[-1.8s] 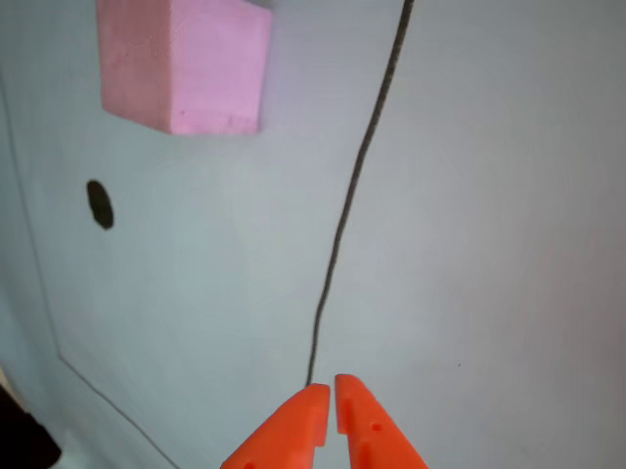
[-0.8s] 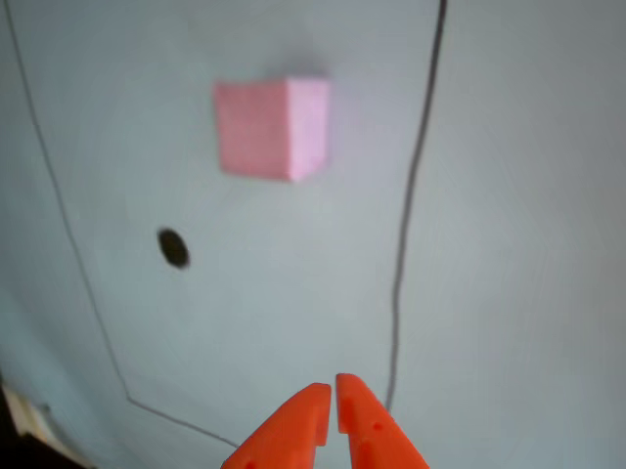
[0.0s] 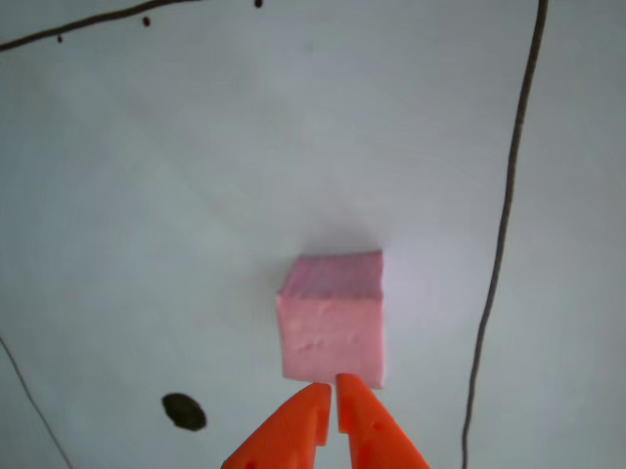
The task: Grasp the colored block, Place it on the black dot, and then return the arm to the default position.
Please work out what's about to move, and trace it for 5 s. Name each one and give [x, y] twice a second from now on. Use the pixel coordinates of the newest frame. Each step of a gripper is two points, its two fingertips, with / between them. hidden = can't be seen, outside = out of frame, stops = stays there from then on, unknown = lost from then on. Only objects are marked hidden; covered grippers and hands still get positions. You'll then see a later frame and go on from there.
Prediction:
pink block: [332, 319] [280, 294] [330, 310] [324, 311] [296, 310] [239, 319] [202, 337] [195, 370] [197, 395] [212, 409] [226, 422]
orange gripper: [325, 385]/[344, 375] [326, 385]/[345, 375] [326, 385]/[345, 375] [283, 383]/[345, 375] [143, 377]/[344, 374] [91, 389]/[344, 376] [57, 397]/[344, 377] [50, 398]/[344, 377] [61, 396]/[344, 376] [97, 388]/[344, 377] [132, 380]/[344, 377]

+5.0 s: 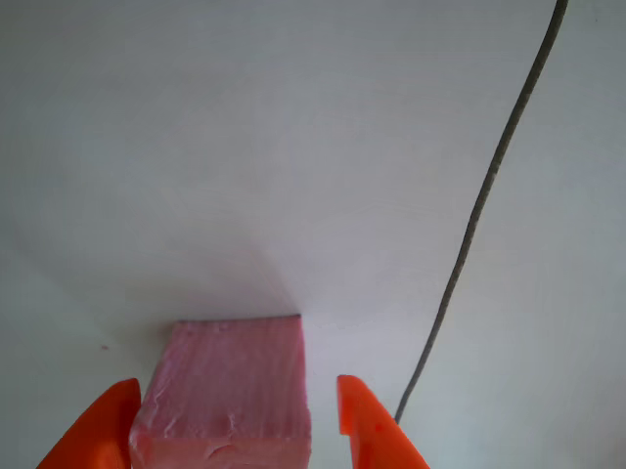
pink block: [226, 422] [255, 415] [284, 408] [295, 405] stops
orange gripper: [132, 380]/[344, 377] [175, 378]/[344, 377] [218, 375]/[344, 376] [236, 374]/[344, 376] stops

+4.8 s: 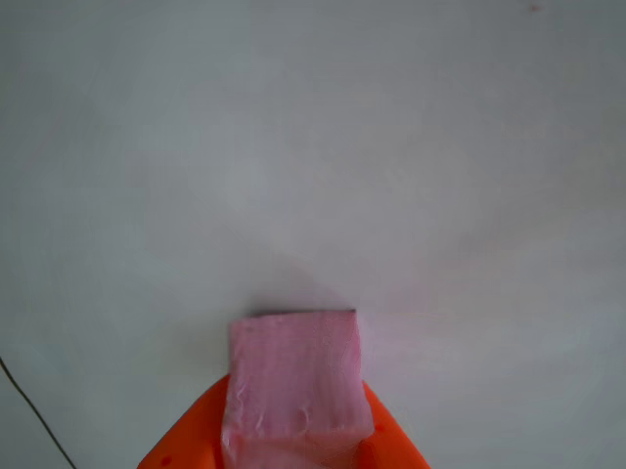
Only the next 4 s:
pink block: [295, 406] [292, 406] [268, 401] [211, 389] [182, 307] [152, 226] [149, 177] [178, 215] [145, 203]
orange gripper: [236, 374]/[344, 376] [230, 374]/[344, 376] [176, 380]/[344, 376] [53, 399]/[343, 377] [166, 393]/[344, 376] [279, 387]/[344, 376] [325, 385]/[344, 375] stops

